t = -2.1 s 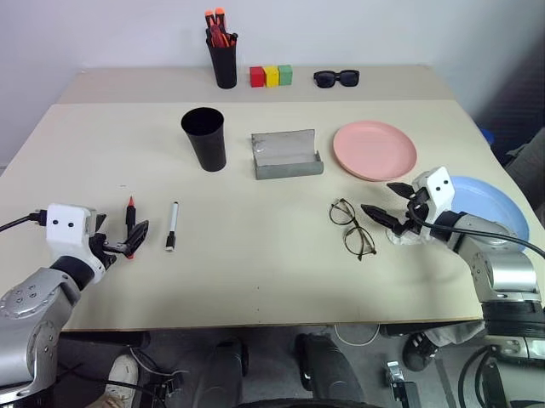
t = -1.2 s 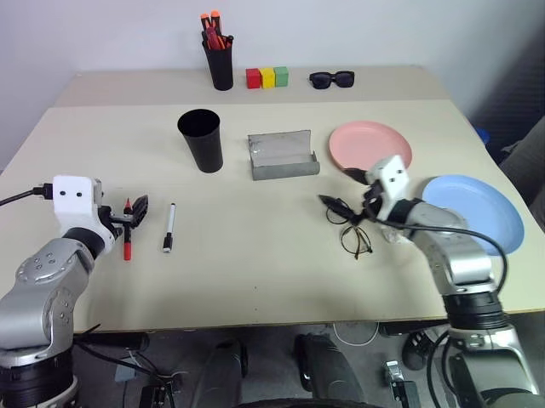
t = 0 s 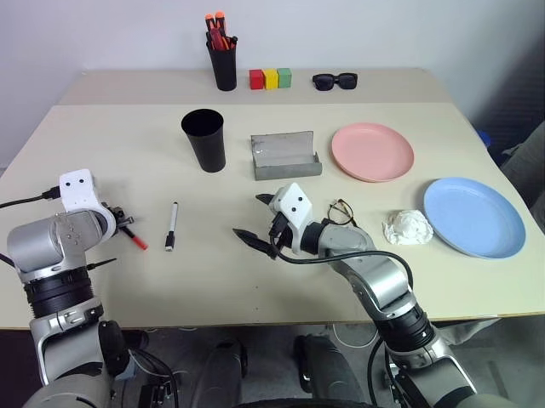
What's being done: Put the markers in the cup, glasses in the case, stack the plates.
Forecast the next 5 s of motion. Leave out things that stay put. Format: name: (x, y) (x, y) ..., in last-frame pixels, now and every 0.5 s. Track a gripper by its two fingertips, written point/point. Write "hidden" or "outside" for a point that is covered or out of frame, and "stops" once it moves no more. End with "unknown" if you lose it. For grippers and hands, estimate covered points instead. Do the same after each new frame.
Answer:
red and black marker: (124, 229) (112, 229) (112, 229) (99, 191) (94, 103) (176, 62) (195, 95) (214, 133) stops
white marker with black cap: (172, 227) (172, 227) (172, 227) (172, 227) (172, 227) hidden hidden hidden (172, 227) (169, 222) (155, 173)
left gripper: (120, 213)/(99, 209) (116, 210)/(100, 211) (120, 211)/(99, 213) (98, 172)/(87, 173) (85, 79)/(77, 80) (175, 46)/(168, 47) (185, 67)/(171, 68) (169, 83)/(131, 86) (167, 178)/(131, 175) (174, 212)/(153, 210) (156, 164)/(149, 166)
right gripper: (232, 229)/(255, 196) (236, 222)/(261, 192) (241, 217)/(267, 190) (246, 205)/(274, 179) (255, 177)/(287, 153) (268, 152)/(305, 132) (264, 156)/(302, 136) (262, 164)/(297, 143) (258, 192)/(286, 164) (249, 202)/(276, 171) (250, 194)/(278, 165)

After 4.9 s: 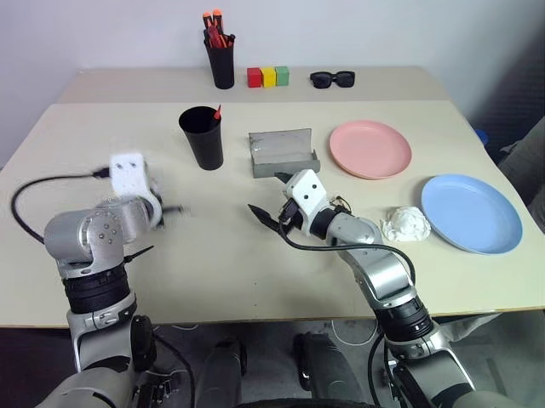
white marker with black cap: (157, 201) (149, 59) (188, 80) hidden (206, 139) stops
gray glasses case: (286, 155) (286, 155) (286, 155) (286, 155) (286, 155) (286, 155) (280, 181) (275, 206) (272, 217) stops
left gripper: (157, 192)/(150, 193) (152, 54)/(143, 56) (189, 72)/(181, 74) (200, 72)/(163, 76) (289, 141)/(254, 122) (290, 183)/(272, 161) (276, 205)/(266, 185) (263, 227)/(260, 208) (265, 227)/(262, 206) (256, 248)/(250, 226) (253, 250)/(244, 229)
right gripper: (248, 204)/(274, 173) (258, 153)/(293, 130) (255, 161)/(290, 138) (255, 163)/(289, 141) (295, 194)/(324, 166) (345, 200)/(383, 178) (342, 212)/(377, 189) (339, 224)/(370, 200) (340, 225)/(368, 207) (348, 224)/(364, 211) (359, 220)/(364, 214)

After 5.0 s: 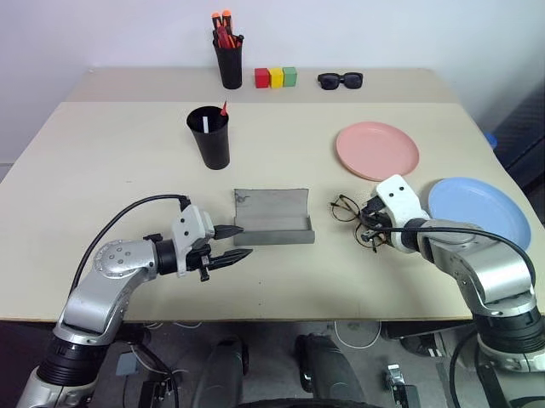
gray glasses case: (272, 217) (272, 217) (272, 217) (272, 217) (272, 218) (272, 223) (272, 235) stops
round-framed eyeglasses: (358, 223) (266, 190) (271, 223) (276, 225) (276, 227) (273, 228) hidden hidden hidden hidden hidden
pink plate: (375, 150) (375, 150) (375, 150) (375, 150) (375, 150) (375, 150) (375, 150) (392, 149) (421, 145) (450, 142) (477, 185)
left gripper: (253, 250)/(244, 229) (214, 235)/(201, 221) (208, 248)/(195, 234) (234, 197)/(228, 192) (255, 171)/(252, 170) (267, 192)/(264, 190) (267, 221)/(265, 218) (270, 226)/(268, 223) (274, 222)/(272, 219) (278, 218)/(276, 215) (290, 223)/(288, 220)
right gripper: (359, 220)/(364, 214) (267, 185)/(271, 181) (272, 218)/(277, 214) (282, 223)/(291, 201) (308, 230)/(324, 200) (331, 230)/(353, 202) (338, 210)/(360, 185) (364, 197)/(382, 178) (396, 189)/(406, 176) (427, 181)/(430, 174) (429, 216)/(441, 202)

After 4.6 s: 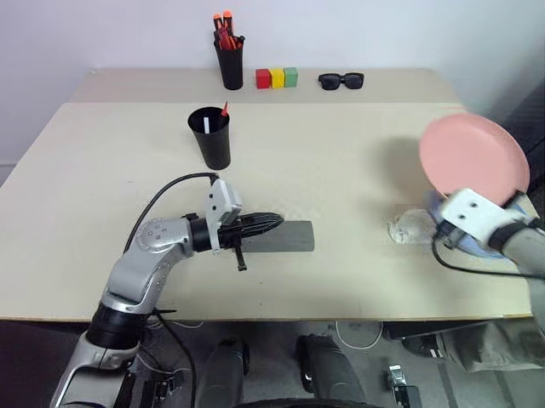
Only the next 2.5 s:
pink plate: (474, 161) (478, 191) (480, 215) stops
crumpled white tissue: (408, 227) (408, 227) (410, 225) (418, 218) (470, 207) hidden
left gripper: (284, 219)/(282, 217) (292, 224)/(289, 221) (298, 228)/(296, 225) (301, 234)/(299, 230) (305, 229)/(302, 226) (245, 191)/(243, 189)
right gripper: (448, 201)/(450, 194) (425, 220)/(439, 204) (408, 234)/(429, 212) (415, 223)/(422, 212) (469, 207)/(484, 196) (396, 178)/(423, 160)

